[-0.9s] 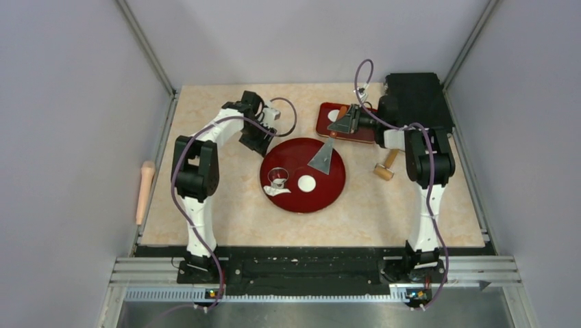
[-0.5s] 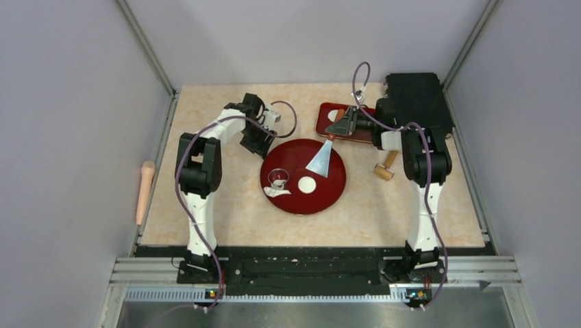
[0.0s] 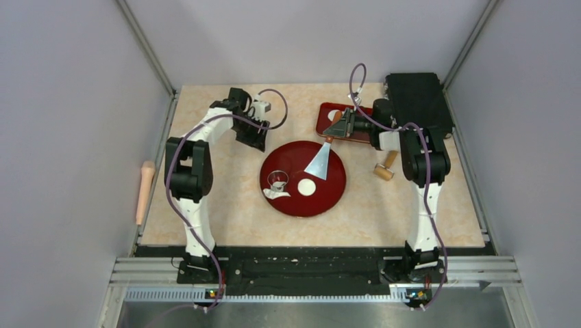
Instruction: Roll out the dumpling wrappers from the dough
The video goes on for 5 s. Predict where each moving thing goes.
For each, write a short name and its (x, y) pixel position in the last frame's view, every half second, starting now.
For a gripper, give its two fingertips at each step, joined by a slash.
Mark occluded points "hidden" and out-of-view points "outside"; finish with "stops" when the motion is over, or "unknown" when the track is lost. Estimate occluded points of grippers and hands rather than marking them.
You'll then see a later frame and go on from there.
metal spatula with wooden handle: (326, 149) (326, 151) (324, 155) (323, 158) (321, 161) (321, 161) (320, 162) (319, 163) (317, 161) (327, 149) (369, 114)
round white dough wrapper: (307, 187) (307, 187) (306, 188) (306, 188) (306, 188) (306, 188) (306, 188) (306, 188) (304, 186) (313, 172) (346, 134)
robot's left gripper: (255, 147)/(265, 151) (265, 158)/(272, 161) (271, 161)/(271, 161) (271, 161)/(271, 161) (271, 161)/(271, 161) (271, 161)/(271, 161) (271, 161)/(271, 161) (271, 161)/(271, 161) (271, 161)/(271, 161) (271, 161)/(271, 161) (259, 151)/(270, 154)
robot's right gripper: (322, 133)/(323, 133) (322, 136)/(323, 136) (320, 141)/(320, 141) (319, 143)/(319, 143) (317, 146)/(317, 146) (316, 144)/(317, 145) (315, 147)/(316, 148) (314, 148)/(314, 149) (310, 146)/(310, 146) (325, 133)/(325, 133) (372, 98)/(373, 99)

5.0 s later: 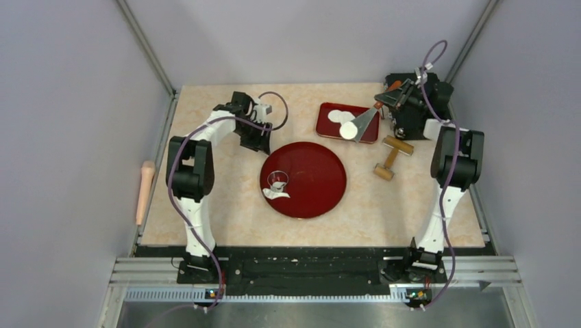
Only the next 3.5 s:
metal spatula with wooden handle: (373, 111) (390, 96) hidden hidden hidden hidden hidden (385, 202)
round white dough wrapper: (349, 130) (373, 116) (368, 123) (365, 128) stops
robot's left gripper: (259, 151)/(270, 153) (253, 148)/(265, 150) (253, 150)/(265, 152) (253, 150)/(265, 153) (241, 139)/(260, 144) (225, 161)/(245, 169) (217, 166)/(239, 173) (213, 157)/(236, 165)
robot's right gripper: (375, 97)/(375, 98) (393, 83)/(395, 84) (365, 89)/(368, 88) (355, 97)/(358, 95) (375, 99)/(378, 96) (393, 174)/(395, 171) (375, 201)/(389, 177) (375, 182)/(399, 156)

